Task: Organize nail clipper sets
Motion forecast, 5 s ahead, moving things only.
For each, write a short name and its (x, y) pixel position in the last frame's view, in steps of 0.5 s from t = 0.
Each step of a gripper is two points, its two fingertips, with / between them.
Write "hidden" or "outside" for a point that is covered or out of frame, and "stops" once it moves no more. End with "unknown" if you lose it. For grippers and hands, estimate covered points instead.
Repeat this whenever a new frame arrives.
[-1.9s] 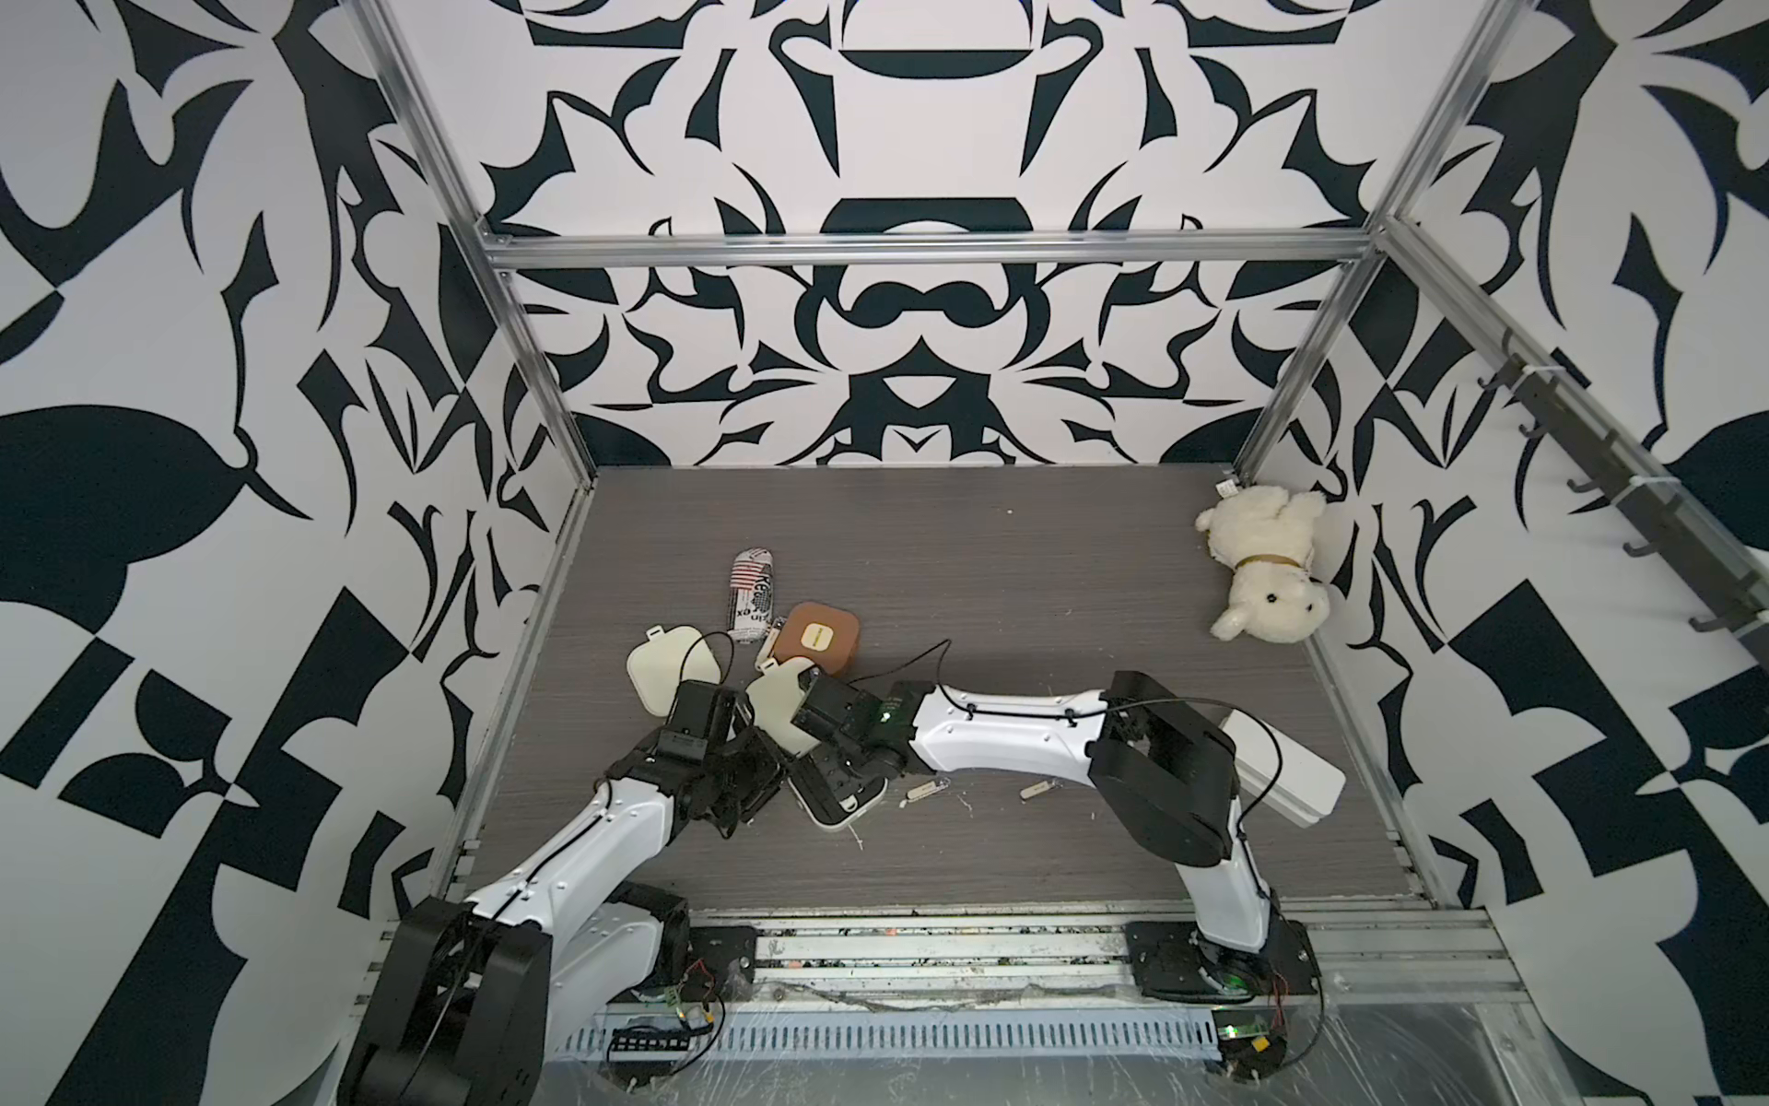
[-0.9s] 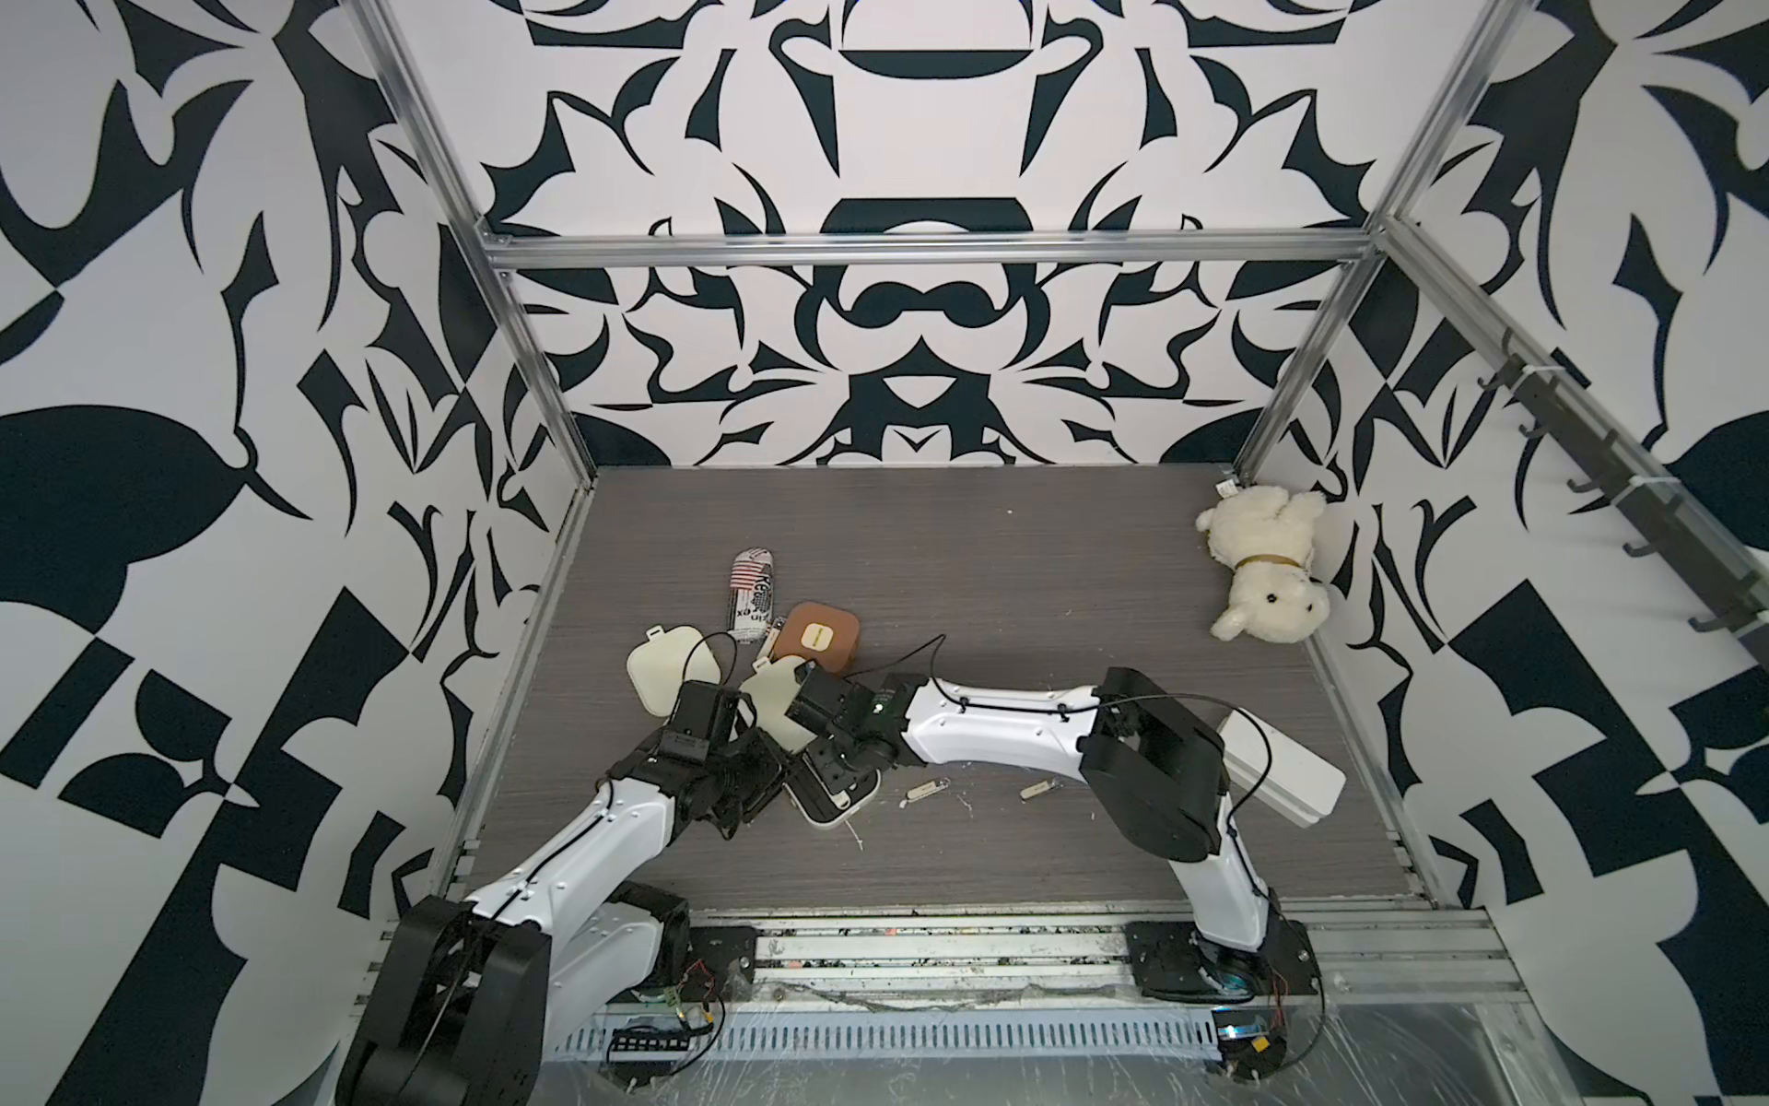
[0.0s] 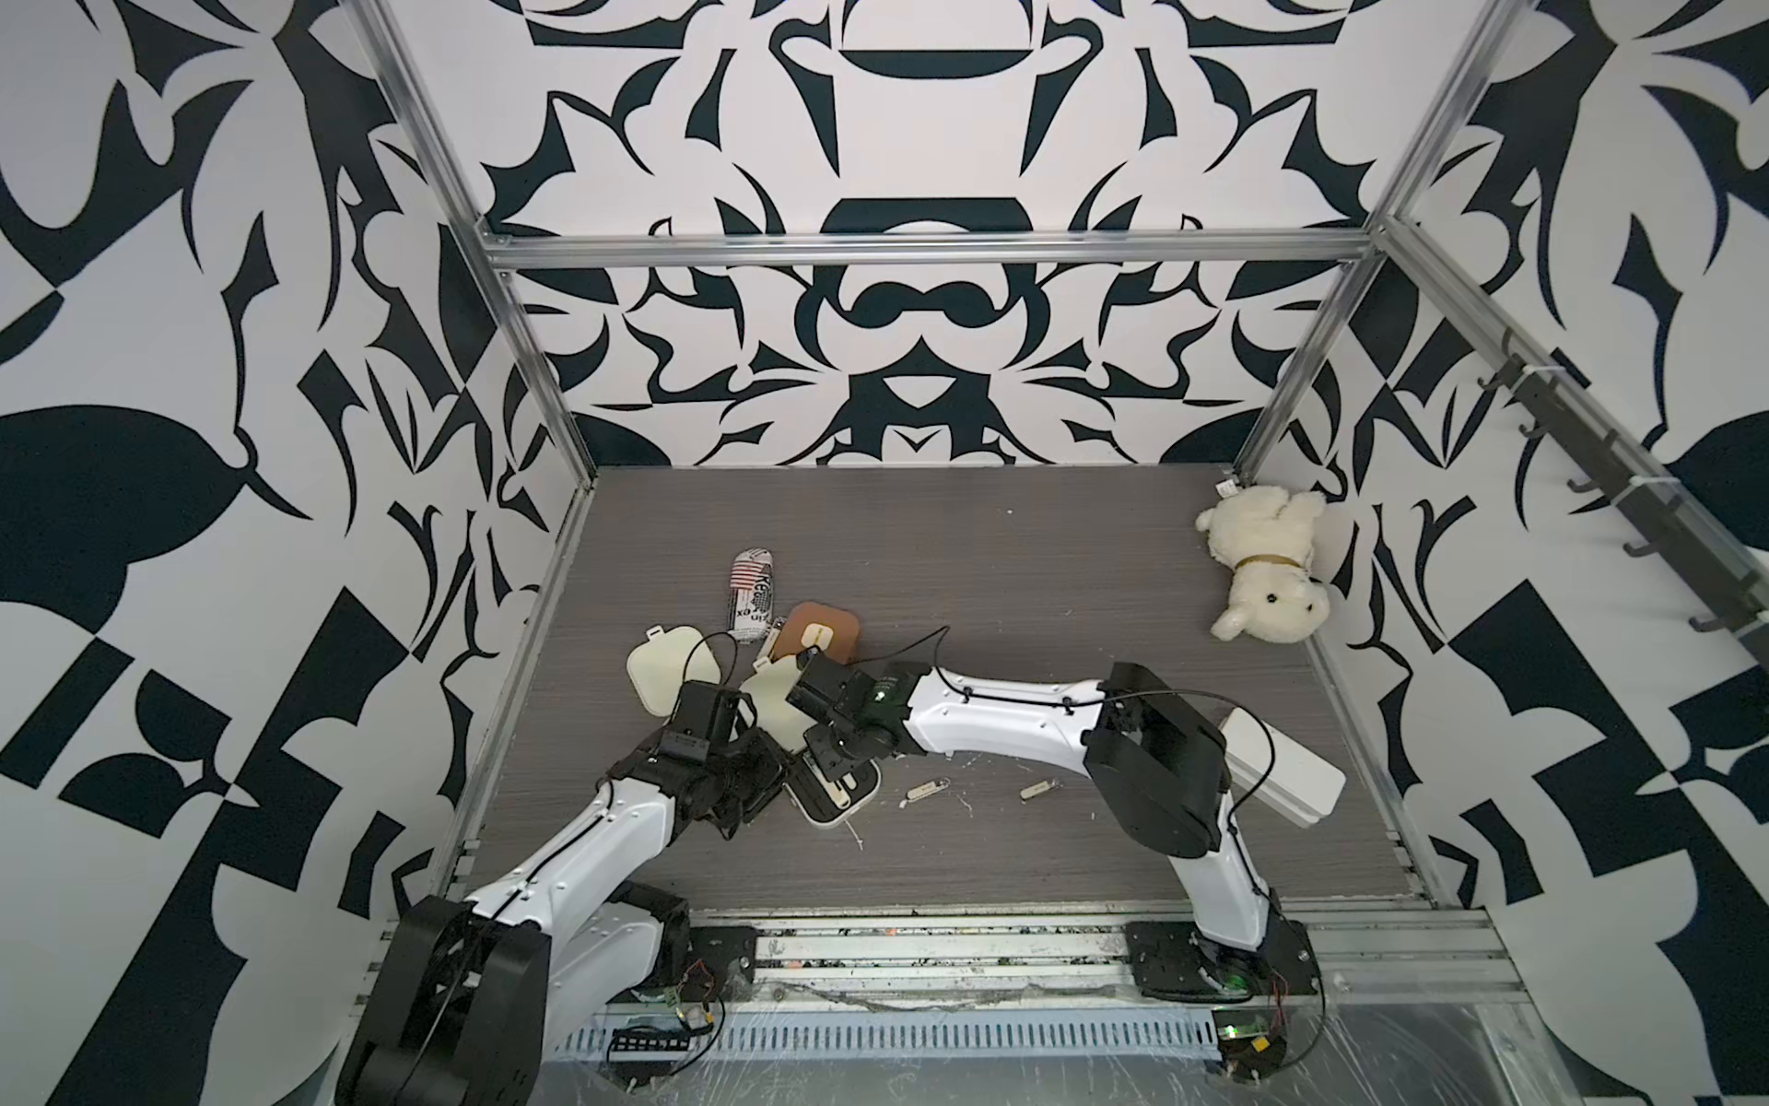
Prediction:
small metal nail clipper: hidden hidden hidden hidden (954, 738) (954, 738) (942, 743) (879, 749) (849, 760) stops
robot's left gripper: (780, 786)/(800, 764) (780, 786)/(800, 764) (776, 779)/(800, 754) (770, 757)/(801, 727) (770, 762)/(802, 732) (771, 768)/(802, 737) (773, 766)/(804, 736) (772, 778)/(801, 750) stops
robot's right gripper: (825, 746)/(831, 742) (828, 751)/(833, 748) (830, 744)/(842, 738) (970, 731)/(998, 727) (954, 728)/(982, 725) (944, 726)/(965, 724) (945, 723)/(953, 722) (881, 708)/(889, 707) (829, 747)/(836, 743) stops

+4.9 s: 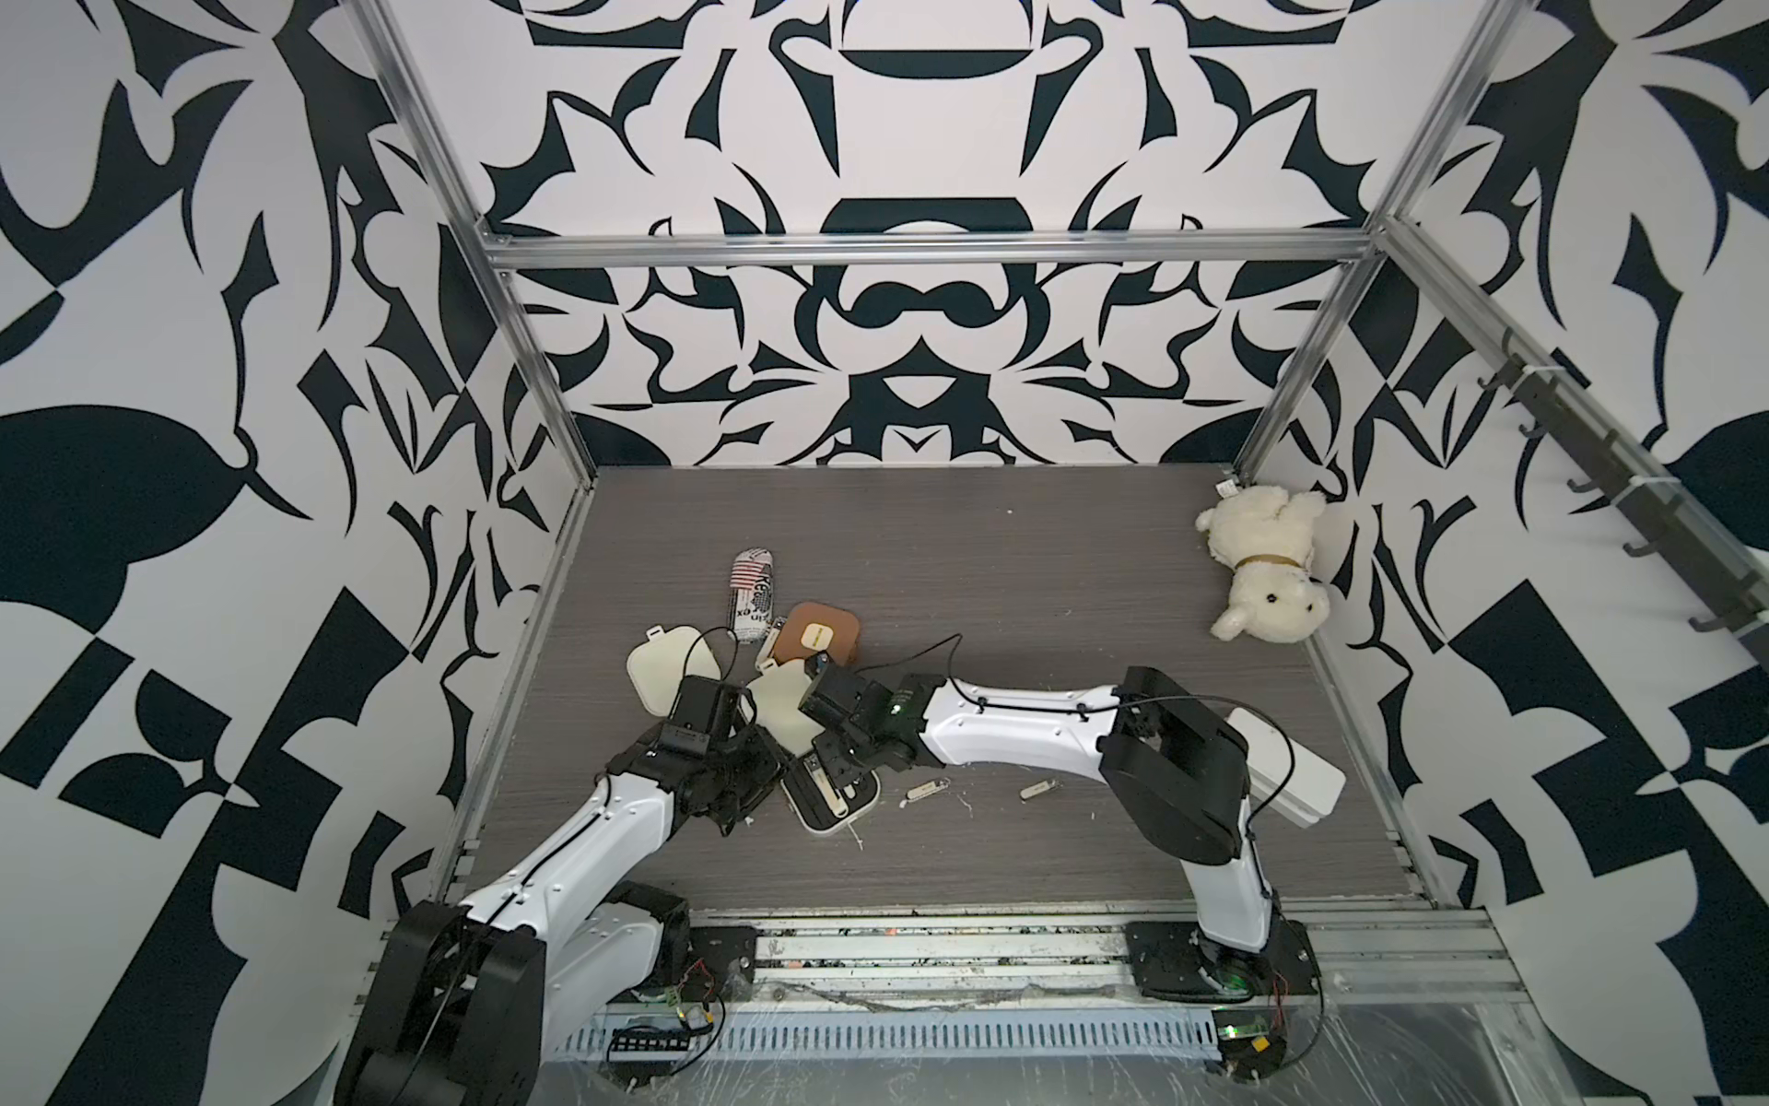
small metal nail clipper: (846, 771) (846, 777) (846, 788) (854, 794) (858, 796) stops
robot's left gripper: (771, 785)/(796, 760) (771, 784)/(795, 760) (768, 787)/(794, 761) (770, 733)/(797, 710) (788, 729)/(812, 710) stops
robot's right gripper: (829, 750)/(836, 746) (832, 757)/(839, 753) (832, 765)/(839, 760) (836, 766)/(843, 762) (845, 770)/(852, 766) (846, 771)/(852, 766) (850, 774)/(857, 769) (852, 778)/(859, 774) (850, 778)/(861, 771) (849, 777)/(863, 767) (846, 765)/(862, 755)

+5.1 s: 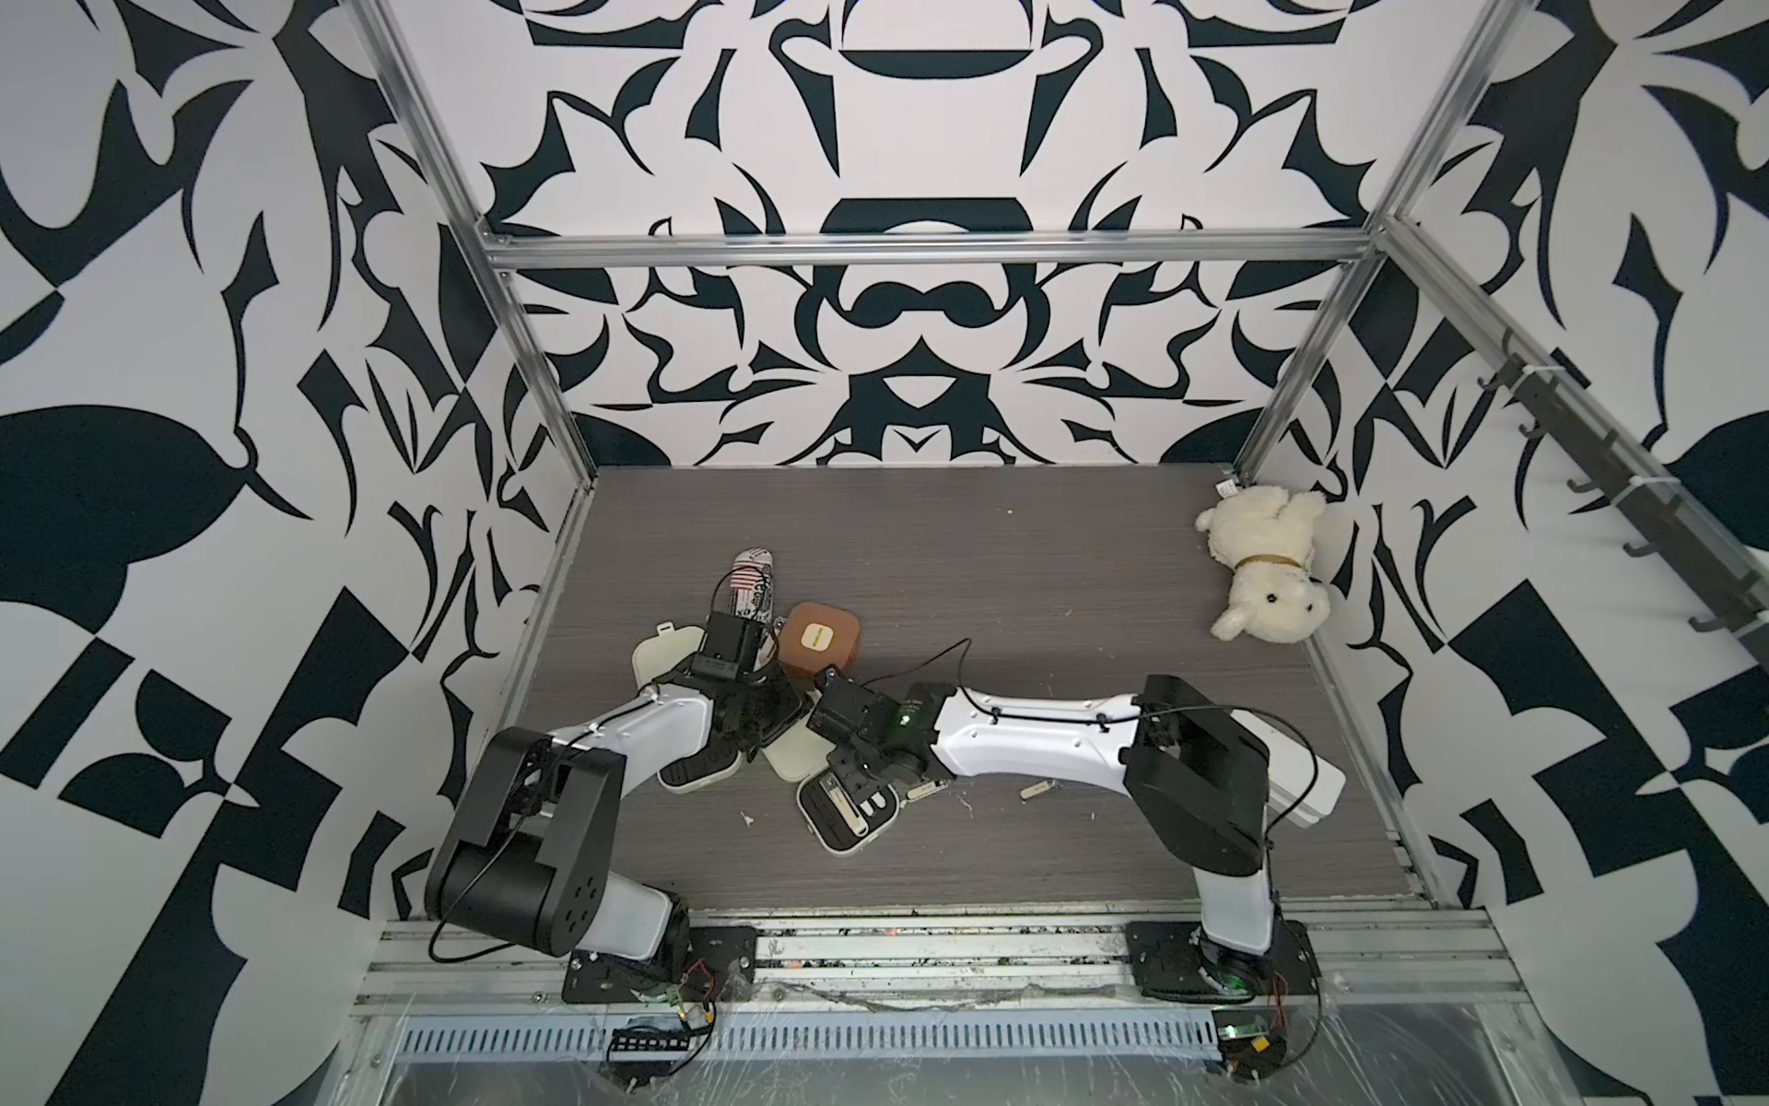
small metal nail clipper: (868, 802) (868, 802) (868, 802) (868, 802) (868, 802) (868, 802) (867, 801) (864, 798) (862, 795) (862, 788) (855, 765)
robot's left gripper: (794, 720)/(812, 705) (794, 719)/(813, 704) (794, 718)/(813, 703) (795, 718)/(813, 703) (794, 717)/(813, 702) (766, 713)/(812, 680) (753, 774)/(808, 729) (767, 761)/(815, 720) (775, 745)/(821, 712) (785, 732)/(828, 709) (804, 736)/(842, 715)
robot's right gripper: (846, 764)/(862, 754) (848, 758)/(854, 755) (847, 761)/(851, 759) (848, 763)/(851, 761) (848, 762)/(851, 761) (844, 754)/(852, 749) (863, 789)/(868, 785) (899, 837)/(904, 835) (889, 837)/(894, 835) (892, 824)/(897, 823) (885, 789)/(889, 788)

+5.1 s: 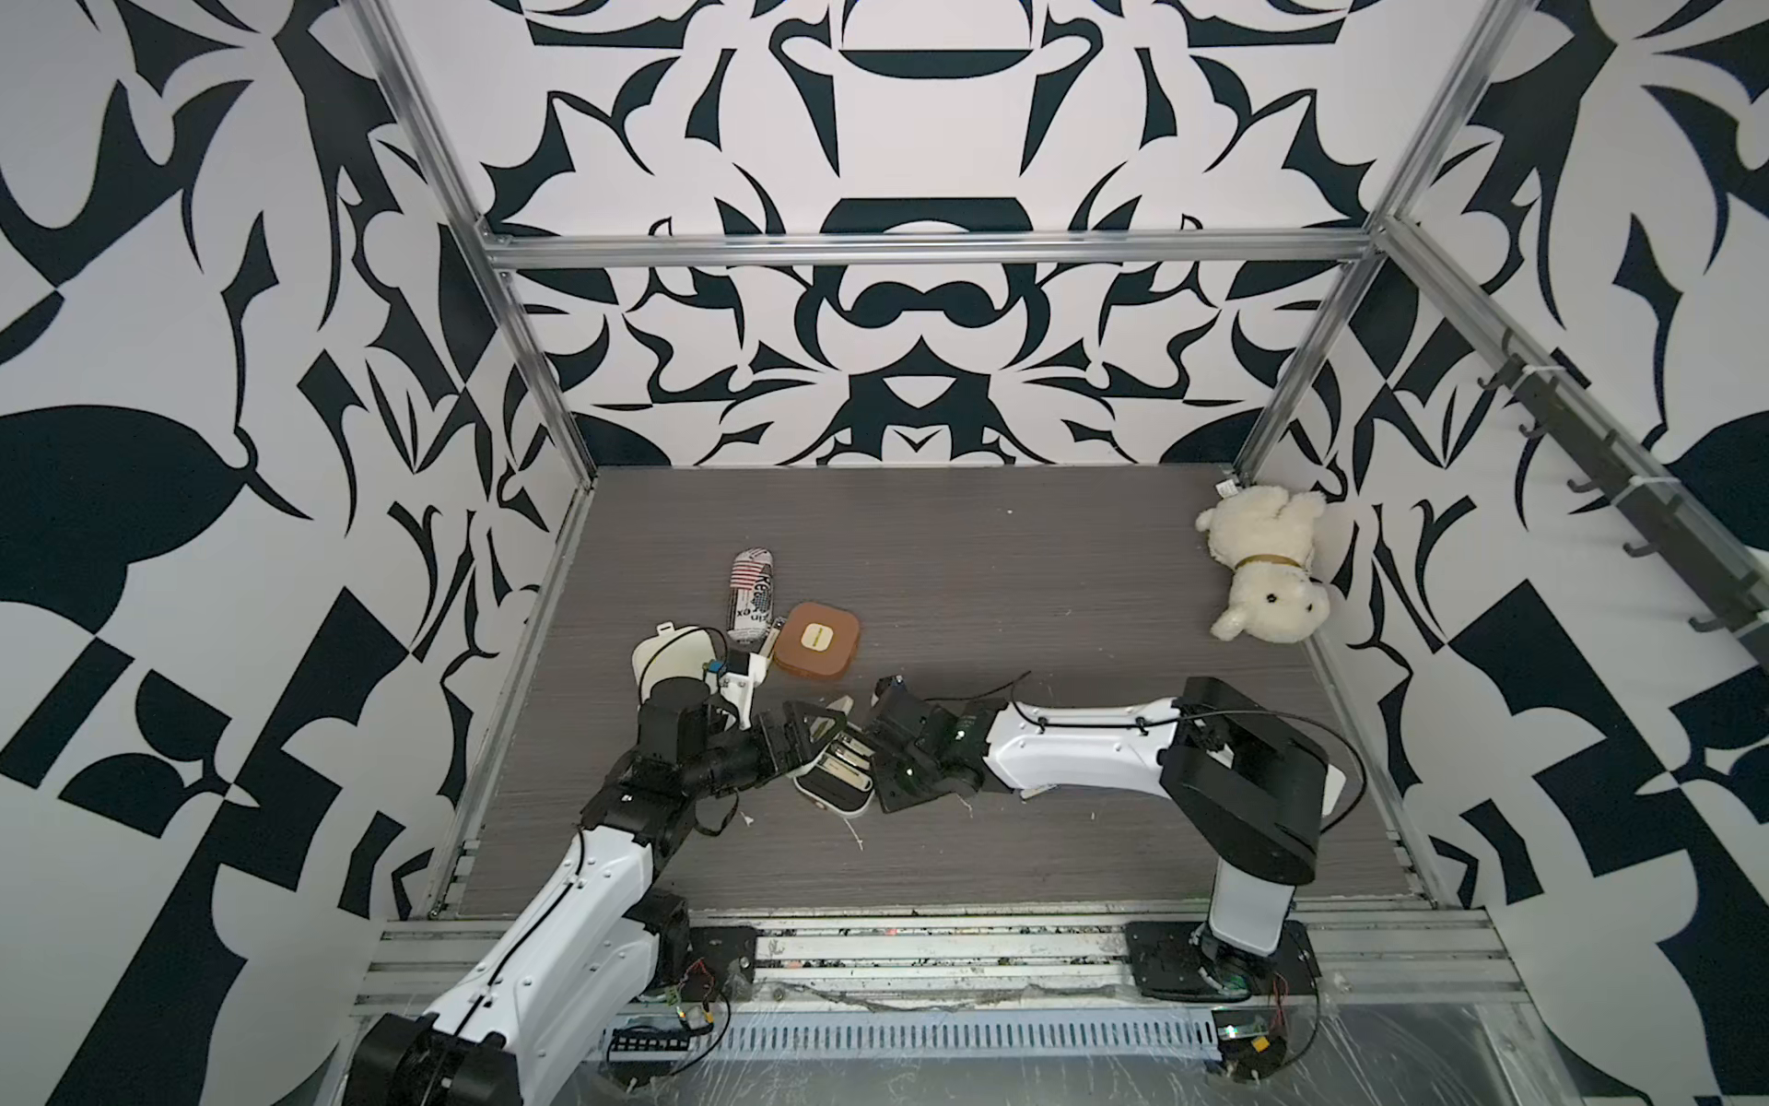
robot's left gripper: (808, 740)/(845, 719) (834, 751)/(855, 738) (847, 742)/(865, 732) (841, 740)/(860, 730) (834, 740)/(855, 729) (771, 748)/(827, 722) (781, 752)/(837, 733) (808, 761)/(845, 748) stops
robot's right gripper: (883, 782)/(887, 781) (905, 743)/(912, 743) (880, 763)/(887, 762) (862, 763)/(870, 762) (844, 756)/(852, 755) (842, 752)/(850, 752) (846, 751)/(854, 750) (861, 747)/(873, 746) (882, 749)/(902, 747) (885, 746)/(910, 743) (881, 736)/(908, 733)

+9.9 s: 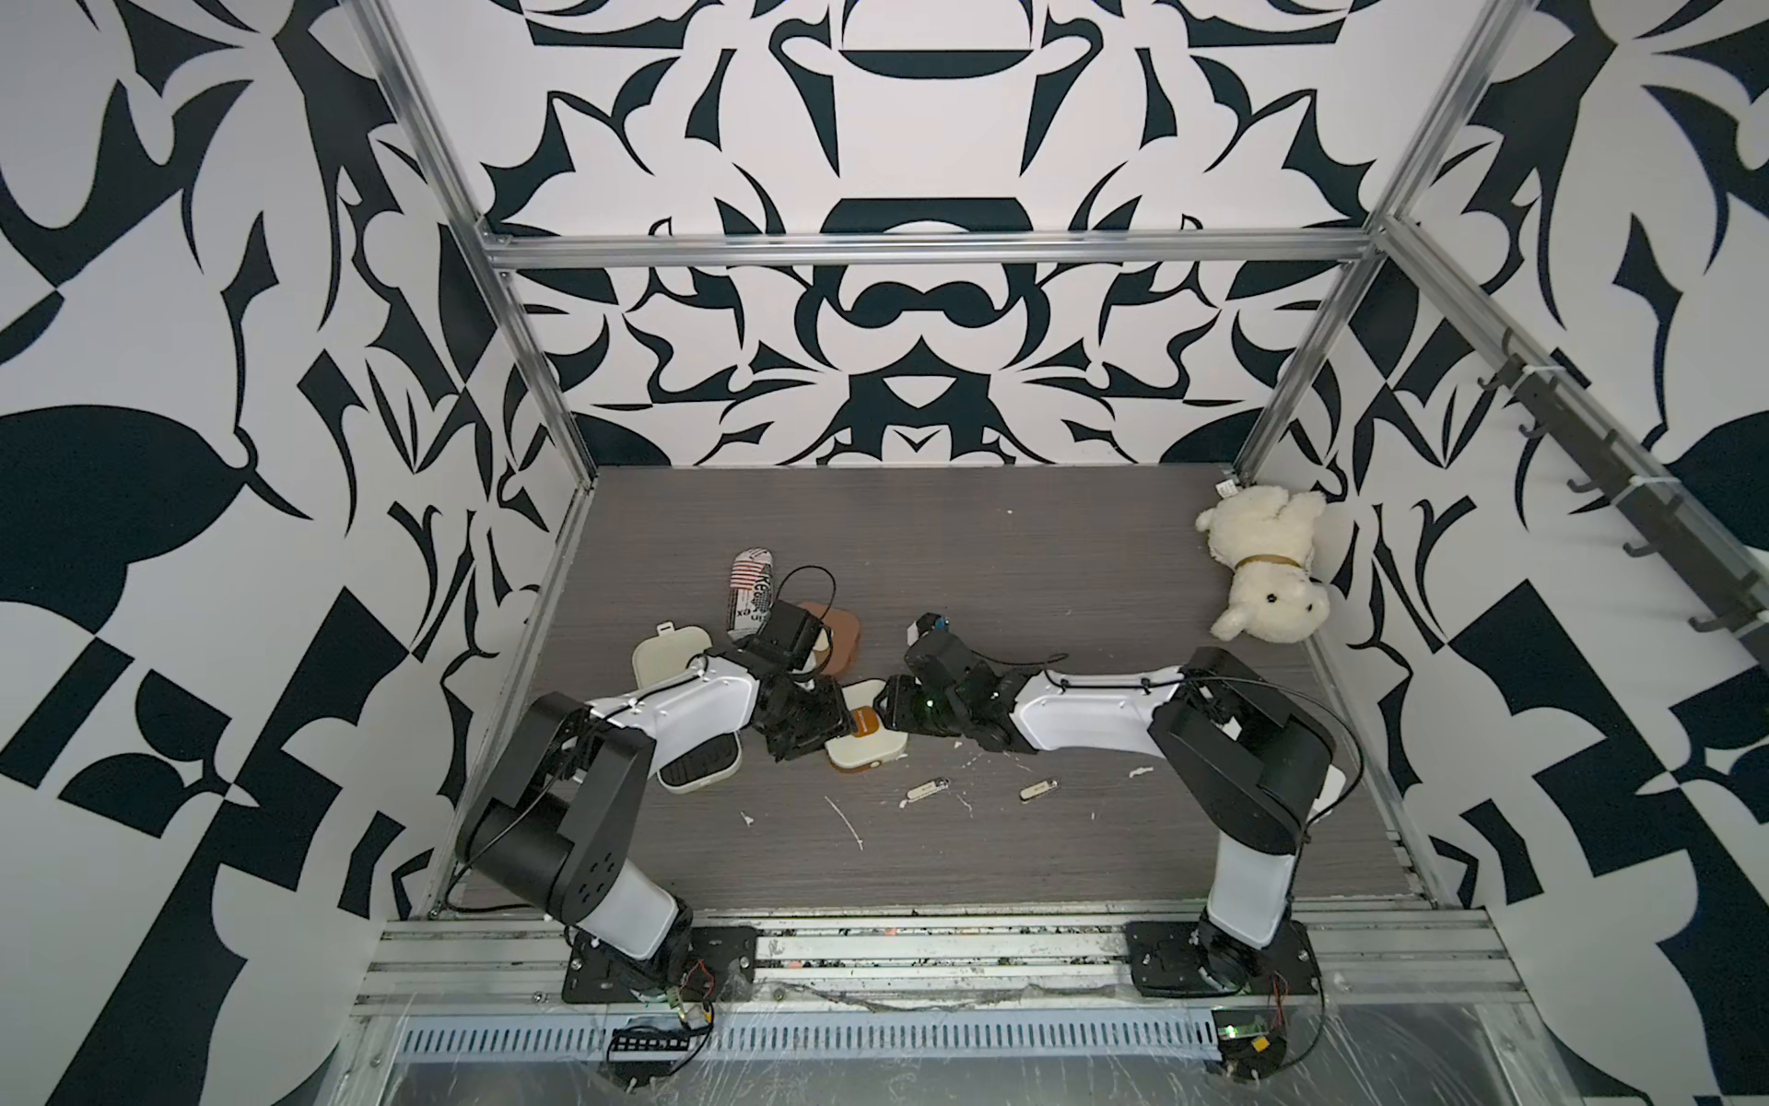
cream manicure case with orange label: (865, 724) (887, 711) (948, 673) (975, 658) stops
cream manicure case with black lining: (685, 708) (685, 708) (685, 708) (685, 708) (685, 708) (685, 708) (685, 708) (695, 702) (735, 697) (794, 694) (829, 688)
brown manicure case: (815, 639) (815, 639) (815, 639) (815, 639) (815, 639) (815, 639) (813, 639) (818, 606) (821, 589) stops
robot's left gripper: (826, 746)/(856, 732) (849, 728)/(880, 714) (921, 672)/(960, 656) (842, 642)/(887, 624) (718, 753)/(764, 723) (722, 739)/(766, 706) (731, 745)/(772, 713) (742, 743)/(781, 709) (770, 738)/(804, 702) (844, 741)/(879, 703) (888, 706)/(930, 669)
robot's right gripper: (871, 706)/(895, 710) (907, 714)/(939, 710) (959, 738)/(992, 734) (959, 735)/(987, 732) (886, 756)/(912, 748) (832, 738)/(850, 733) (807, 692)/(822, 691) (839, 637)/(853, 639) (846, 633)/(861, 635) (877, 651)/(893, 651) (920, 642)/(938, 642)

